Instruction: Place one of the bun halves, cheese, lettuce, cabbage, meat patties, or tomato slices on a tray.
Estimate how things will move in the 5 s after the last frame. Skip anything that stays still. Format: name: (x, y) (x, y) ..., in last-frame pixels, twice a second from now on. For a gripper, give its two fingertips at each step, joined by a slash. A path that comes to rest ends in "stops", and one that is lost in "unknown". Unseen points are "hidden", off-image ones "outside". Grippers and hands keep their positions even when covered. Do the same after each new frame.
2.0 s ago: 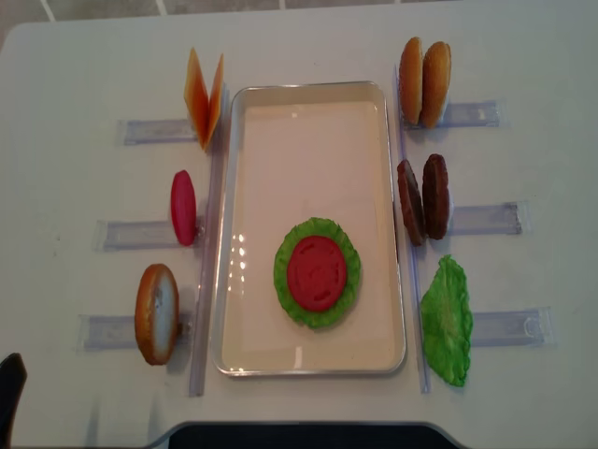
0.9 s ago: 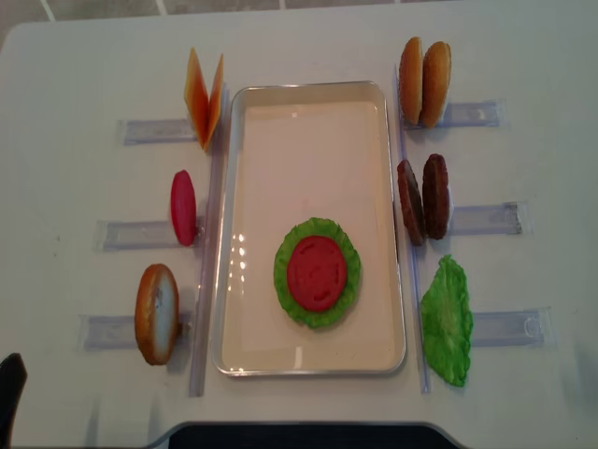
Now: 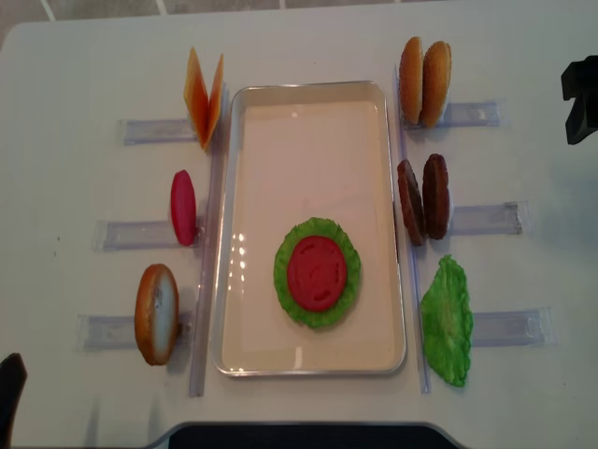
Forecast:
right gripper: (571, 143)/(596, 151) (547, 135)/(596, 143) (468, 131)/(534, 138) (410, 161)/(474, 165) (384, 191)/(446, 188) (379, 199)/(441, 193) (375, 208)/(435, 198) (375, 213)/(431, 201) (385, 212)/(428, 202) (395, 210)/(425, 202) (409, 199)/(422, 195)

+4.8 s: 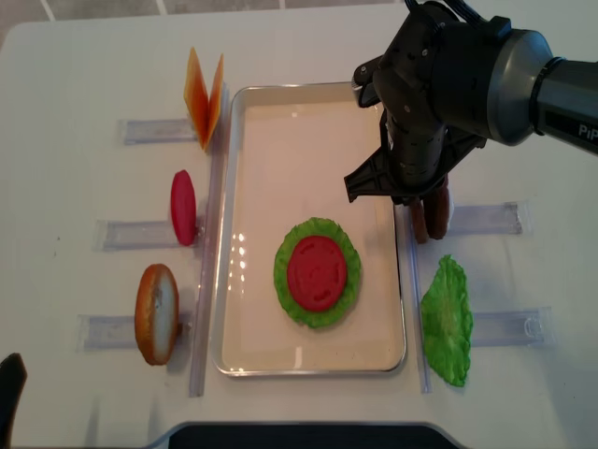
brown meat patty: (417, 201) (419, 190) (393, 207) (360, 226) (312, 245) (308, 255) (305, 264) (303, 271) (307, 270) (312, 269) (314, 272)
right gripper: (408, 205)/(421, 201) (408, 188)/(423, 184) (388, 198)/(401, 198) (360, 212)/(371, 217) (315, 239)/(323, 249) (312, 247)/(320, 255) (308, 255)/(317, 262) (306, 261)/(315, 268) (310, 258)/(320, 268) (313, 256)/(325, 268) (316, 225)/(329, 239)

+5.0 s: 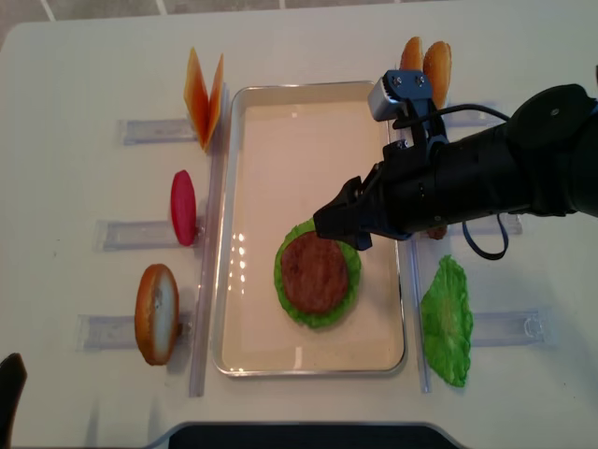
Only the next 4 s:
right gripper: (316, 225)/(329, 239) (427, 210)/(438, 222) (510, 206)/(519, 218) (550, 219)/(558, 236) (580, 275)/(589, 289) outside outside outside outside

